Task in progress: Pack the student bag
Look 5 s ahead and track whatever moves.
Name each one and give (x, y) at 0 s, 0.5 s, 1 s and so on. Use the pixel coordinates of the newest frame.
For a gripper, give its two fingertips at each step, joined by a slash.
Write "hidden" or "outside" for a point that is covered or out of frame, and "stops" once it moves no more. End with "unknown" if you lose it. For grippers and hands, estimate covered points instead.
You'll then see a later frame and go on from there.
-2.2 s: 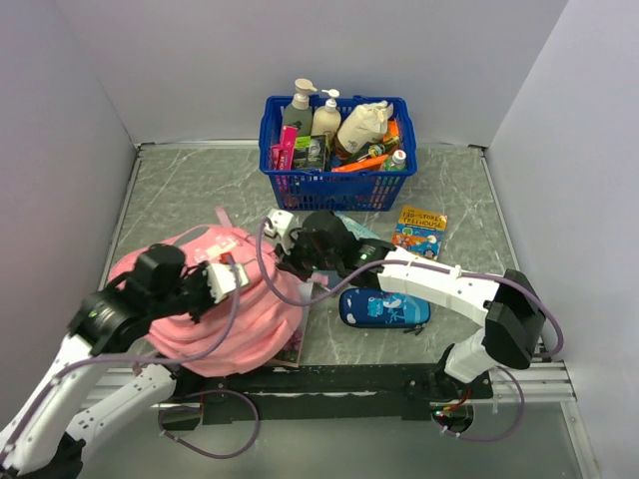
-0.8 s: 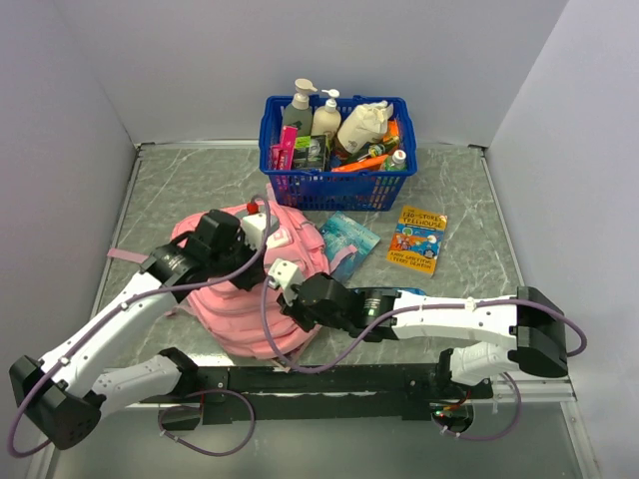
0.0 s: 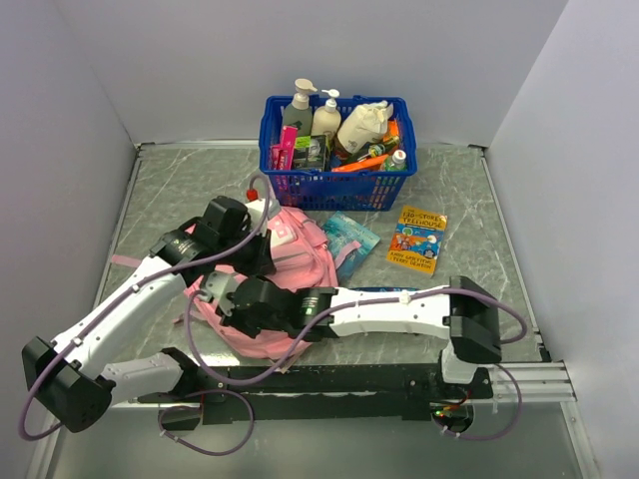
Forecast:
blue pencil case: (384, 308) (384, 308) (385, 308) (386, 308) (386, 306) (380, 286) (369, 275) (370, 273) (377, 258) (345, 275) (342, 300)
robot's left gripper: (275, 268)/(275, 268) (274, 251)/(274, 251) (270, 247)/(270, 247) (272, 251)/(272, 251) (273, 252)/(273, 252) (274, 252)/(274, 252) (275, 253)/(275, 253) (276, 254)/(276, 254) (276, 254)/(276, 254) (272, 243)/(272, 243) (268, 241)/(268, 241)
robot's right gripper: (228, 320)/(228, 320) (232, 337)/(242, 312) (341, 297)/(370, 294) (356, 317)/(383, 331) (379, 307)/(399, 329) (378, 275)/(397, 297) (365, 258)/(385, 275) (353, 269)/(369, 280) (371, 255)/(378, 258) (331, 276)/(337, 280) (334, 301)/(338, 304)

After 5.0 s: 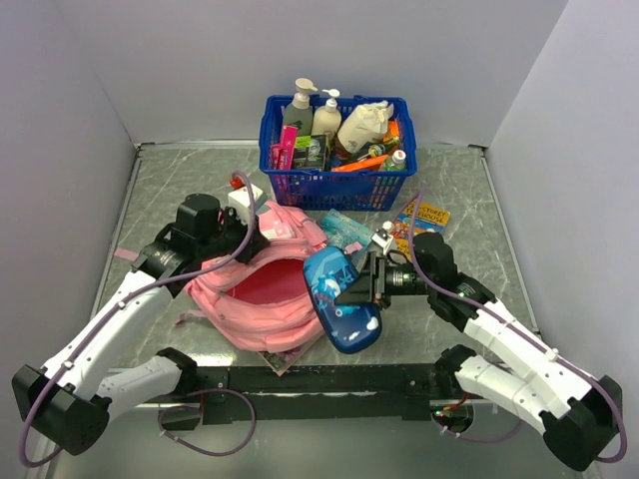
pink backpack: (264, 277) (264, 278) (270, 277) (270, 277) (269, 279) (271, 279) (272, 279) (272, 279) (273, 279) (276, 279) (286, 279)
blue pencil case: (342, 299) (329, 308) (306, 278) (275, 265) (276, 270) (277, 270) hidden hidden hidden hidden hidden
robot's left gripper: (268, 241)/(268, 241) (273, 244)/(273, 244) (278, 241)/(278, 241) (270, 233)/(270, 233) (275, 243)/(275, 243) (280, 239)/(280, 239) (291, 234)/(306, 255) (237, 274)/(240, 305) (234, 292)/(228, 324) (234, 300)/(233, 302) (254, 297)/(254, 297)
robot's right gripper: (334, 301)/(338, 304) (327, 314)/(331, 319) (299, 271)/(304, 277) (267, 249)/(292, 261) (298, 290)/(315, 281) (241, 322)/(264, 294) (255, 341)/(276, 312) (275, 342)/(295, 317) (288, 340)/(309, 318) (295, 336)/(317, 315) (296, 333)/(317, 311)

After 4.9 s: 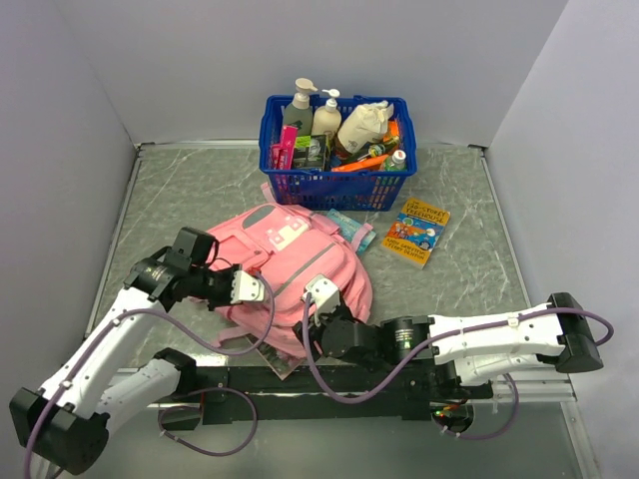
white book with pink flowers: (283, 323) (297, 327) (301, 327) (301, 327) (305, 328) stops
robot's left gripper: (252, 297)/(252, 297) (259, 300)/(259, 300) (260, 300)/(260, 300) (261, 300)/(261, 300) (262, 303)/(262, 303) (262, 308)/(262, 308) (264, 305)/(264, 305) (268, 302)/(268, 302) (257, 305)/(257, 305) stops
robot's right gripper: (297, 333)/(318, 312) (285, 335)/(300, 311) (284, 322)/(293, 306) (280, 320)/(285, 310) (287, 315)/(288, 313) (294, 313)/(295, 312) (317, 312)/(318, 311) (330, 313)/(331, 312) (332, 328)/(347, 313) (319, 328)/(328, 317) (314, 331)/(321, 320)

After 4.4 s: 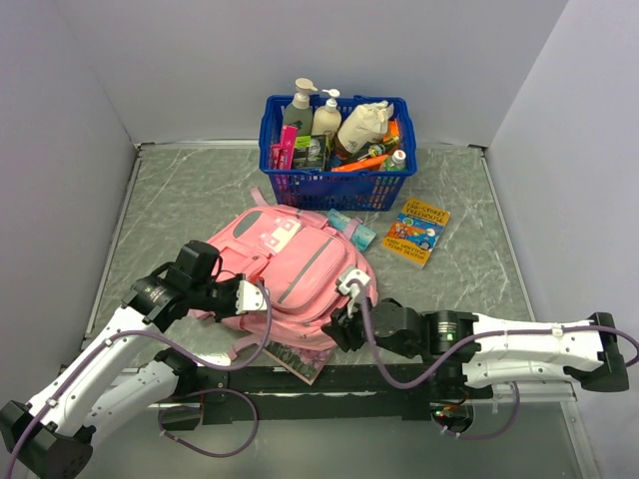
robot's left gripper: (256, 305)/(256, 305) (256, 305)/(256, 305) (257, 305)/(257, 305) (257, 304)/(257, 304) (259, 303)/(259, 303) (260, 302)/(260, 304) (291, 284)/(288, 311) (329, 310)/(328, 323) (333, 304)/(333, 312) (327, 308)/(327, 308) (327, 297)/(330, 316)
robot's right gripper: (321, 327)/(331, 316) (316, 328)/(323, 317) (313, 331)/(316, 327) (320, 323)/(320, 323) (348, 309)/(348, 309) (358, 293)/(358, 293) (351, 296)/(351, 296) stops

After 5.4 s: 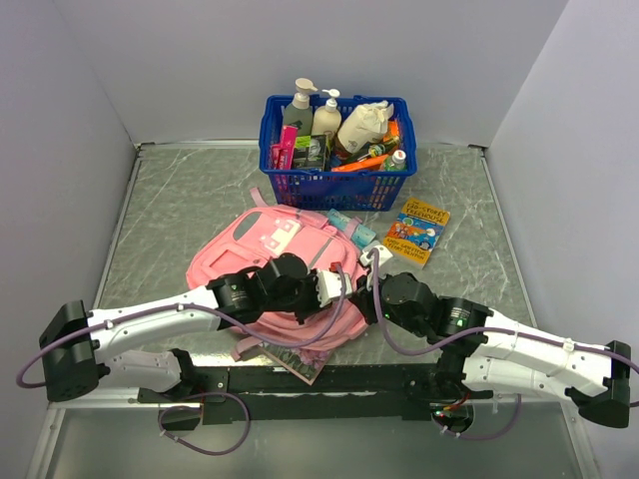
pink backpack: (280, 276) (266, 284) (250, 293) (256, 284) (263, 280) (263, 280) (263, 280) (262, 281) (258, 281) (254, 278) (249, 274)
robot's left gripper: (331, 304)/(331, 304) (300, 319)/(300, 319) (251, 327)/(251, 327) (243, 313)/(243, 314) (274, 267)/(277, 310) (308, 290)/(308, 312) (312, 299)/(312, 299) (298, 300)/(298, 300) (290, 306)/(290, 306) (274, 294)/(274, 294) (260, 287)/(260, 287)
robot's right gripper: (350, 295)/(350, 295) (350, 285)/(350, 285) (325, 272)/(325, 272) (331, 267)/(331, 267) (324, 281)/(324, 281) (324, 280)/(324, 280) (328, 283)/(328, 283) (322, 268)/(322, 268) (316, 258)/(321, 255) (328, 268)/(353, 256) (321, 282)/(338, 266)

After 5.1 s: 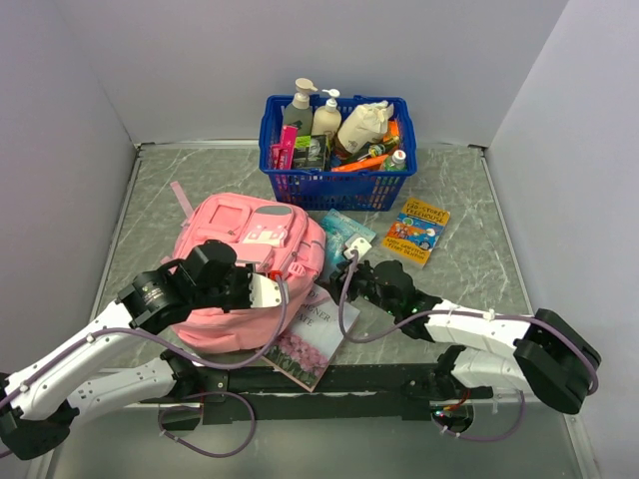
robot's left gripper: (260, 287)/(260, 287) (259, 287)/(259, 287) (259, 284)/(259, 284) (259, 279)/(259, 279) (259, 273)/(259, 273) (256, 274)/(256, 274) (256, 276)/(256, 276) (261, 278)/(261, 278) (262, 279)/(262, 279) (274, 273)/(274, 273) (287, 268)/(287, 270)
robot's right gripper: (320, 280)/(336, 265) (309, 271)/(322, 259) (321, 274)/(334, 266) (325, 279)/(342, 267) (308, 278)/(321, 262) (304, 262)/(308, 258) (306, 278)/(309, 275) (311, 278)/(320, 274) (311, 274)/(320, 273) (314, 268)/(322, 268) (321, 275)/(331, 275)

